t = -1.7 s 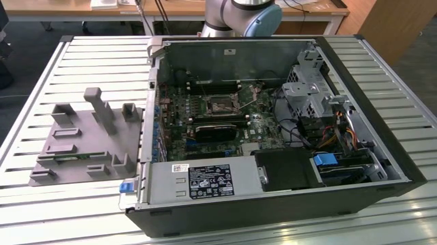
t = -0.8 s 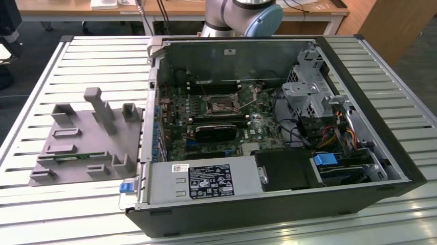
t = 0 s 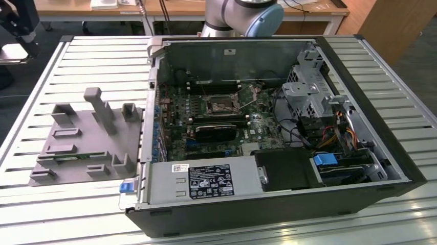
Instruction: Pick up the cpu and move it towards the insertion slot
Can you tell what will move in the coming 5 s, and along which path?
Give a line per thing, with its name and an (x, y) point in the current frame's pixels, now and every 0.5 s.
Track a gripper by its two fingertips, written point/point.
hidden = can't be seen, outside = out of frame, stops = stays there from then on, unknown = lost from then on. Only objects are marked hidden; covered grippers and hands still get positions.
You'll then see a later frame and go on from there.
square silver CPU: (12, 53) (22, 53) (32, 52) (43, 52) (53, 52) (63, 52) (74, 52) (85, 52) (97, 52) (109, 52) (122, 51)
gripper: (33, 54)/(3, 56) (43, 54)/(13, 56) (53, 54)/(23, 56) (64, 53)/(34, 55) (75, 53)/(46, 55) (85, 53)/(55, 55) (94, 53)/(65, 55) (104, 53)/(75, 54) (116, 52)/(87, 54) (128, 52)/(100, 54) (139, 52)/(111, 54)

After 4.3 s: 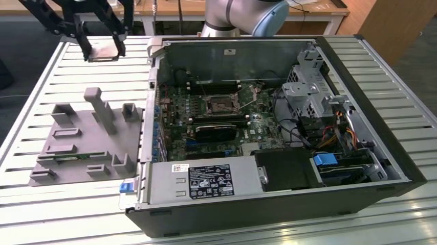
square silver CPU: (104, 52) (117, 51) (130, 51) (143, 50) (156, 50) (169, 49) (182, 49) (195, 48) (206, 48) (216, 48) (223, 48)
gripper: (123, 52)/(95, 54) (135, 52)/(106, 54) (147, 52)/(119, 54) (159, 52)/(132, 53) (172, 51)/(145, 53) (183, 51)/(156, 53) (196, 51)/(170, 52) (209, 51)/(183, 52) (220, 51)/(194, 52) (229, 51)/(204, 53) (235, 51)/(211, 52)

